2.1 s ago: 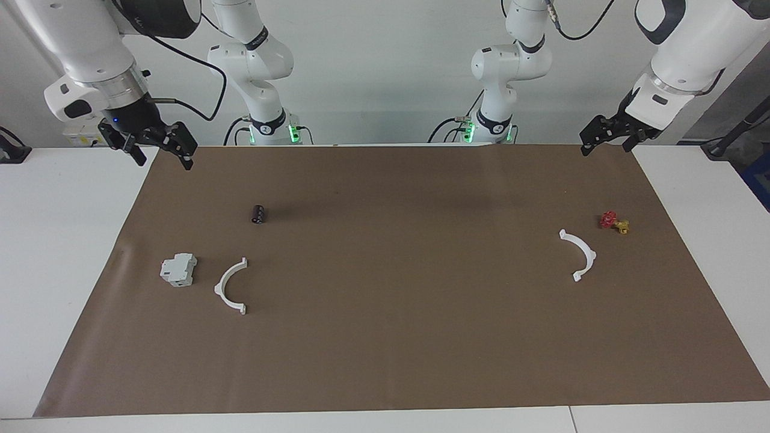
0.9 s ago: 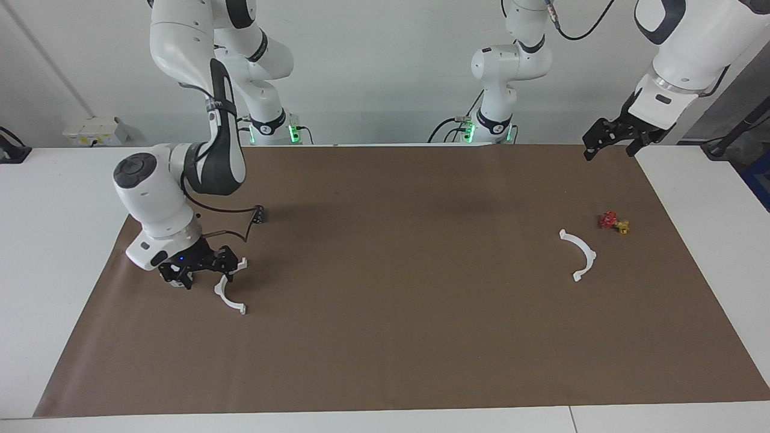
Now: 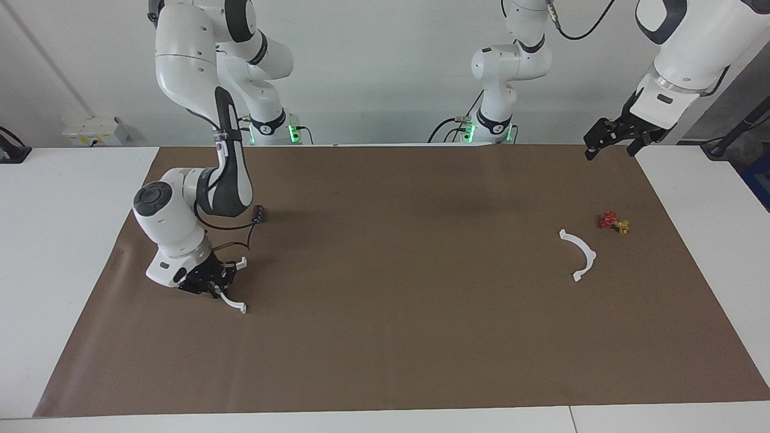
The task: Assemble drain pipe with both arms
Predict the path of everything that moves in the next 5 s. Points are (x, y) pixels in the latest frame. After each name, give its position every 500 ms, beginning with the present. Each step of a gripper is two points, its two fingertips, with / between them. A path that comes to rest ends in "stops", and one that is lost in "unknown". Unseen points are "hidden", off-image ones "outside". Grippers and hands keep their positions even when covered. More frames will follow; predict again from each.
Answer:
white half-ring pipe clamp: (230, 286) (254, 281) (328, 267) (384, 257) (391, 255) stops
robot's left gripper: (592, 156)/(631, 152) (591, 156)/(630, 152) (591, 156)/(630, 152) (591, 156)/(630, 152) (591, 156)/(630, 152) (591, 156)/(630, 152) (591, 156)/(630, 152) (593, 158)/(632, 154) (606, 200)/(639, 192) (586, 237)/(608, 224) (583, 236)/(603, 222)
robot's right gripper: (215, 295)/(224, 293) (239, 289)/(247, 287) (342, 273)/(350, 271) (370, 263)/(377, 262) (377, 261)/(384, 260) (380, 262)/(387, 261) (375, 262)/(397, 259) (296, 236)/(336, 238) (181, 203)/(223, 208) (134, 178)/(175, 184) (158, 162)/(200, 167)

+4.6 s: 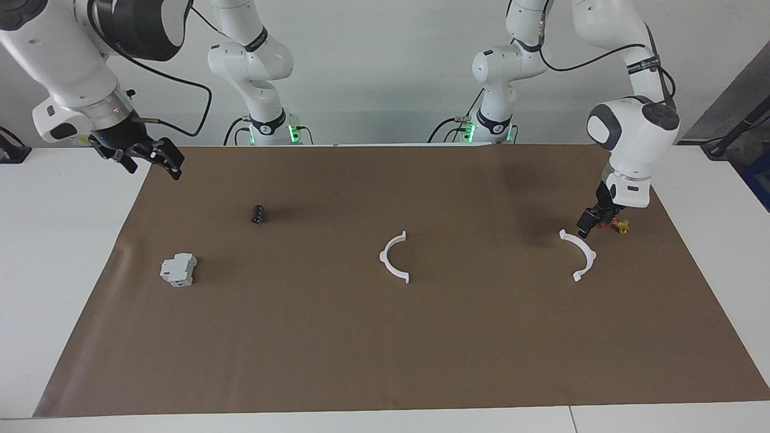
white half-ring pipe clamp: (580, 255) (580, 255) (580, 255) (580, 255) (580, 255) (580, 255) (579, 253) (534, 256) (480, 260) (436, 261) (431, 260)
robot's left gripper: (585, 236)/(607, 222) (581, 236)/(601, 222) (564, 241)/(585, 227) (579, 245)/(600, 231) (573, 250)/(594, 236) (577, 249)/(587, 243) (582, 247)/(583, 246) (558, 246)/(560, 245) (480, 251)/(481, 250) (437, 253)/(438, 252) (431, 251)/(432, 250)
robot's right gripper: (134, 170)/(176, 176) (162, 161)/(206, 166) (152, 158)/(196, 162) stops

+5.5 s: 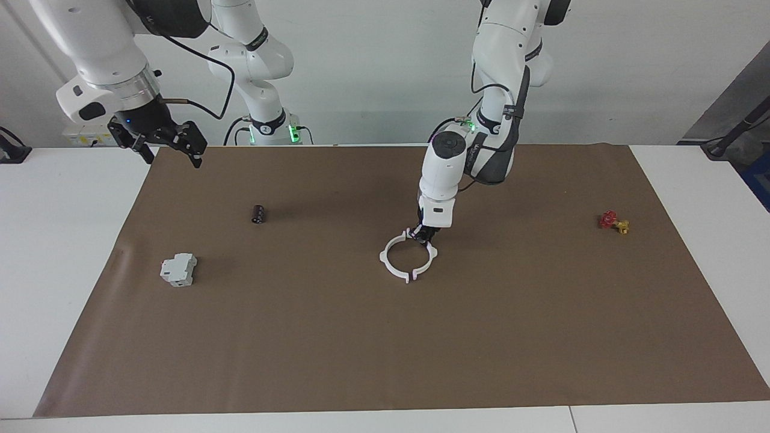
robot's left gripper: (423, 245)/(425, 244) (423, 246)/(425, 245) (423, 248)/(425, 246) (425, 249)/(426, 247) (424, 249)/(425, 248) (422, 249)/(424, 248) (422, 250)/(423, 248) (419, 249)/(421, 247) (415, 253)/(427, 243) (410, 254)/(433, 237) (416, 254)/(439, 236)

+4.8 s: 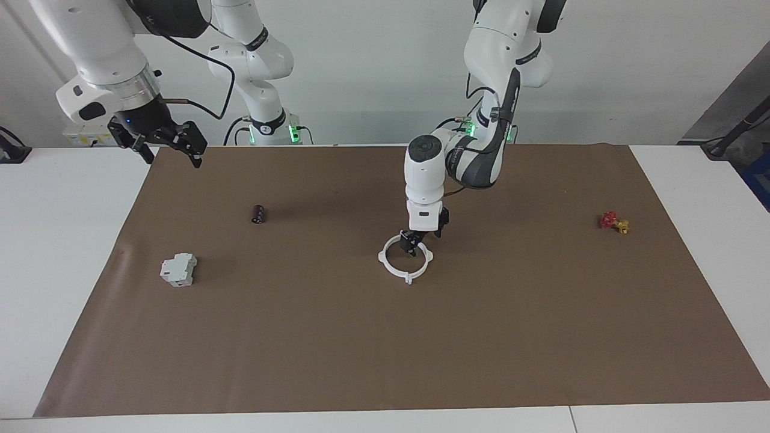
robot's left gripper: (413, 255)/(435, 238) (424, 252)/(448, 233) (481, 213)/(510, 194) (606, 148)/(642, 137) (614, 137)/(654, 132) (602, 141)/(640, 139) (605, 138)/(643, 137) (580, 142)/(623, 142) (580, 143)/(623, 143) (583, 144)/(624, 143) (583, 148)/(624, 147)

